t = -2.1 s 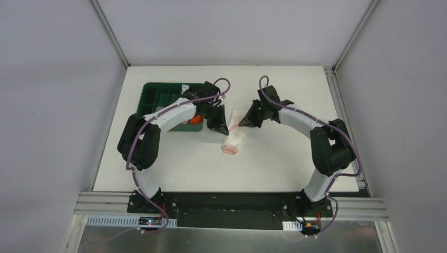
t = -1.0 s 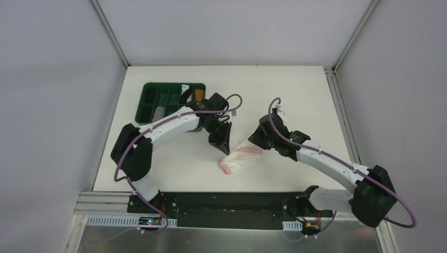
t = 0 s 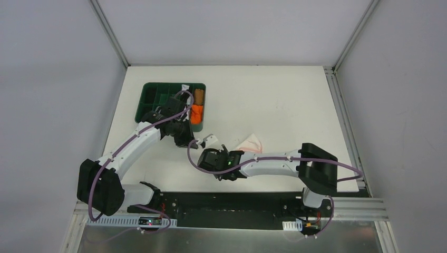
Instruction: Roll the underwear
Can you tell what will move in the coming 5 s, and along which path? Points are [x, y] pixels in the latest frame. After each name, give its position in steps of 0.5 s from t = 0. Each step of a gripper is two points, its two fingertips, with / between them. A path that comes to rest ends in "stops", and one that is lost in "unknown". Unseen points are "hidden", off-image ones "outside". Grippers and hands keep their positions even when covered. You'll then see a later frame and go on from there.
robot's left gripper: [197, 146]/[197, 146] [198, 146]/[198, 146] [202, 157]/[211, 152] [213, 170]/[224, 163] [223, 169]/[226, 167] [224, 168]/[225, 168] [223, 168]/[224, 168] [223, 169]/[224, 168] [223, 168]/[224, 167] [224, 165]/[228, 161] [223, 164]/[230, 157]
robot's right gripper: [218, 168]/[226, 162] [222, 167]/[222, 167] [223, 171]/[223, 171] [224, 172]/[224, 172] [224, 173]/[224, 173] [221, 171]/[230, 167] [218, 175]/[229, 168] [217, 177]/[225, 173] [223, 174]/[225, 173] [231, 174]/[231, 174] [232, 173]/[232, 173]

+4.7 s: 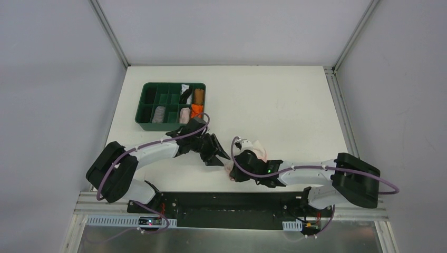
robot's left gripper: [224, 163]/[230, 158] [222, 167]/[231, 159] [222, 173]/[232, 165] [230, 166]/[232, 164] [230, 166]/[231, 166] [230, 166]/[230, 166] [230, 166]/[230, 166] [230, 166]/[230, 166] [227, 167]/[235, 160] [233, 163]/[234, 162] [233, 166]/[234, 165]
robot's right gripper: [231, 174]/[231, 174] [233, 172]/[233, 172] [231, 170]/[231, 170] [231, 171]/[231, 171] [228, 165]/[235, 169] [226, 175]/[239, 171] [226, 176]/[235, 172] [232, 172]/[232, 172] stops

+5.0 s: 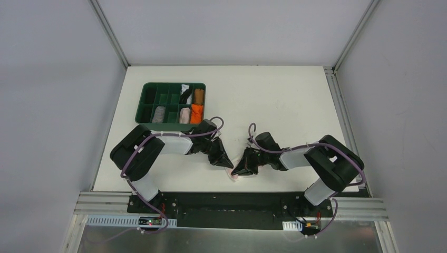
robot's left gripper: [233, 166]/[234, 165] [233, 166]/[233, 165] [233, 166]/[233, 166] [231, 167]/[231, 166] [225, 159]/[226, 158] [223, 166]/[224, 166] [225, 169]/[226, 168] [225, 169]/[226, 168] [225, 168]/[226, 168] [222, 159]/[225, 158] [217, 157]/[225, 151]
robot's right gripper: [232, 173]/[232, 174] [236, 160]/[242, 163] [234, 171]/[234, 171] [235, 173]/[235, 173] [232, 172]/[232, 172] [231, 171]/[231, 171] [231, 170]/[237, 169] [222, 178]/[230, 174] [224, 177]/[232, 173] [231, 172]/[231, 172] [230, 170]/[230, 170]

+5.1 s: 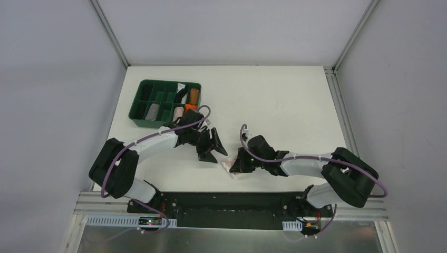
robot's left gripper: [218, 160]/[227, 154] [221, 169]/[230, 164] [228, 166]/[230, 164] [230, 165]/[230, 165] [230, 165]/[231, 165] [229, 165]/[230, 164] [224, 166]/[234, 159] [223, 166]/[232, 160] [228, 165]/[237, 161] [235, 162]/[239, 159] [237, 162]/[238, 161]
robot's right gripper: [231, 171]/[231, 171] [233, 172]/[233, 172] [234, 172]/[234, 172] [235, 168]/[243, 168] [228, 174]/[238, 169] [235, 171]/[235, 171] [234, 169]/[234, 169] [238, 168]/[238, 168] [237, 163]/[237, 163] [238, 163]/[238, 163] [238, 161]/[240, 166]

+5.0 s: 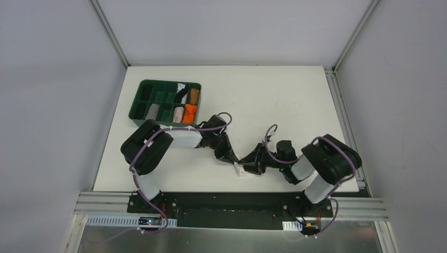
white underwear with pink trim: [247, 160] [243, 160] [240, 158] [238, 156] [239, 156] [240, 156] [242, 158] [244, 160] [243, 164] [247, 164] [247, 167]
robot's left gripper: [237, 162]/[238, 161] [228, 163]/[229, 162] [226, 162]/[227, 162] [228, 161]/[229, 160] [229, 161]/[230, 160] [228, 161]/[229, 161] [228, 161]/[229, 160] [223, 159]/[233, 151] [226, 160]/[236, 151] [227, 165]/[239, 154] [238, 161]/[238, 160]
robot's right gripper: [238, 161]/[240, 167] [246, 152]/[255, 156] [251, 159]/[256, 161] [252, 152]/[252, 152] [241, 155]/[250, 154] [227, 167]/[236, 162] [232, 165]/[232, 165] [237, 161]/[238, 161] [238, 170]/[238, 170] [242, 169]/[242, 169] [240, 168]/[245, 171]

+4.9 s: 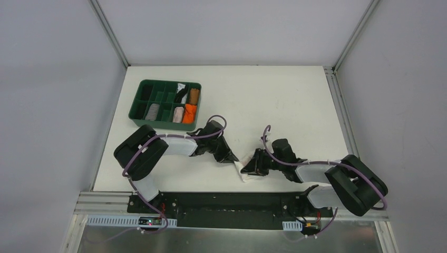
white underwear with pink trim: [248, 167] [243, 166] [239, 165] [234, 165] [232, 165] [232, 165] [232, 165] [234, 166] [233, 167] [237, 169] hidden
robot's left gripper: [238, 161]/[238, 160] [231, 160]/[231, 159] [221, 165]/[222, 164] [217, 162]/[218, 162] [219, 163]/[220, 162] [218, 165]/[219, 164] [217, 165]/[218, 164] [213, 163]/[228, 152] [221, 167]/[233, 157] [230, 164]/[230, 163] [230, 164]/[231, 164]
robot's right gripper: [241, 170]/[243, 172] [254, 153]/[263, 159] [249, 164]/[253, 167] [240, 148]/[244, 151] [234, 167]/[244, 164] [222, 177]/[232, 170] [227, 175]/[227, 174] [232, 171]/[232, 171] [231, 171]/[231, 171] [231, 169]/[235, 171] [226, 171]/[235, 167]

